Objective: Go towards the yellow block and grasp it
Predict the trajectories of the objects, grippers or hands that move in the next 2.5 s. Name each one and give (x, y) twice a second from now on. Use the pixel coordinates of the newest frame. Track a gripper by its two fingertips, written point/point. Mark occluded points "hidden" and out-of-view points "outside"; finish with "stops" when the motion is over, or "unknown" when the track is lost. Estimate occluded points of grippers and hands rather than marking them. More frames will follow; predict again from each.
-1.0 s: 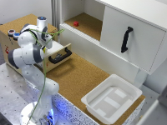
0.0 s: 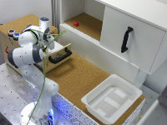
yellow block: (45, 51) (45, 51) (49, 49) (53, 50) (58, 42) (63, 43)
gripper: (48, 49)/(44, 46) (48, 49)/(46, 47) (51, 48)/(49, 46) (55, 47)/(53, 46) (60, 41)/(57, 39) (65, 41)/(63, 39)

